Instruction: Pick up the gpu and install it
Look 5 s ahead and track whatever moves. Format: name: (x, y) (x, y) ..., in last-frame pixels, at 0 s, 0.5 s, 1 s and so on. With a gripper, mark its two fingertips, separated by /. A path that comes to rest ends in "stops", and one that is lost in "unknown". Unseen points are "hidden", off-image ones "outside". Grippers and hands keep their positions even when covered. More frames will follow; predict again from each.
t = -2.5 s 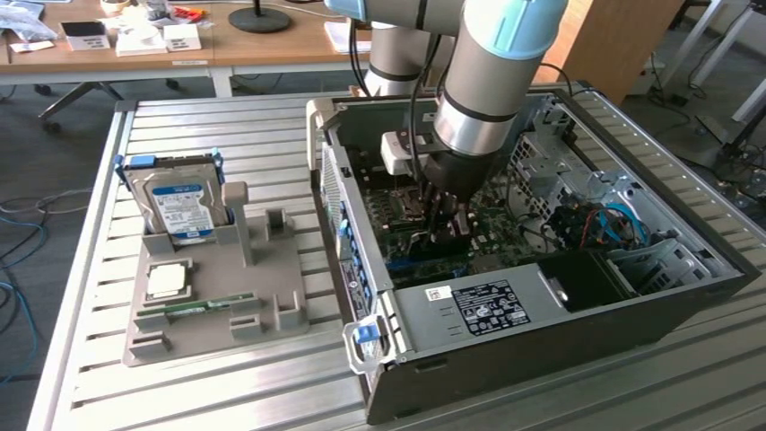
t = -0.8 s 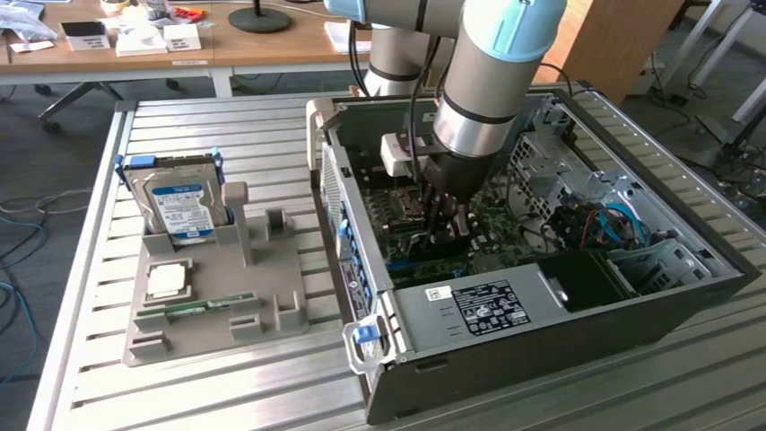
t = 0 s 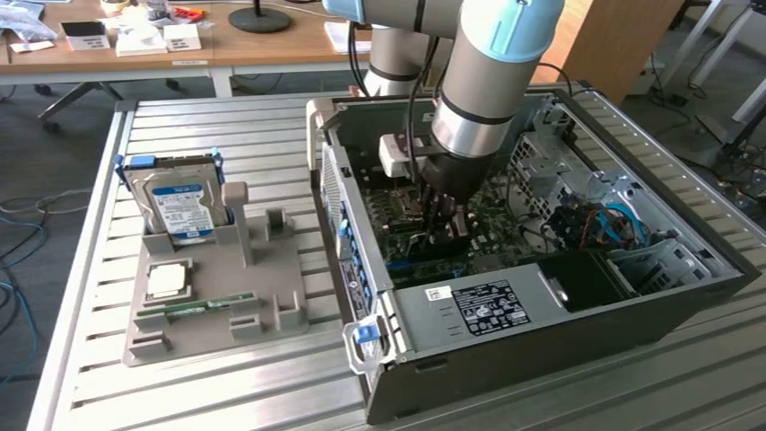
gripper: (424, 239)/(428, 248) (424, 239)/(428, 249) (424, 239)/(427, 249) (423, 237)/(429, 251) (423, 237)/(429, 251) (424, 234)/(429, 248) (425, 229)/(431, 243) (427, 222)/(433, 236) (429, 214)/(435, 228) (432, 205)/(438, 219) (435, 197)/(441, 212)

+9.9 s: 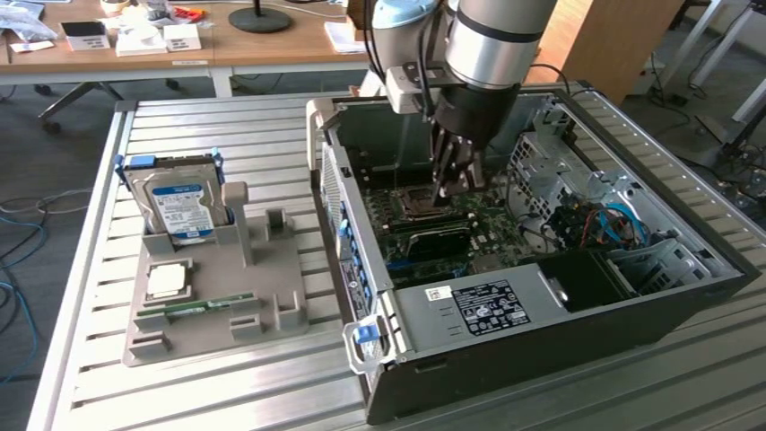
gripper: (438, 204)/(438, 205) (437, 209)/(437, 209) (437, 210)/(437, 210) (436, 211)/(436, 212) (435, 210)/(435, 210) (433, 212)/(434, 213) (432, 215)/(432, 215) stops

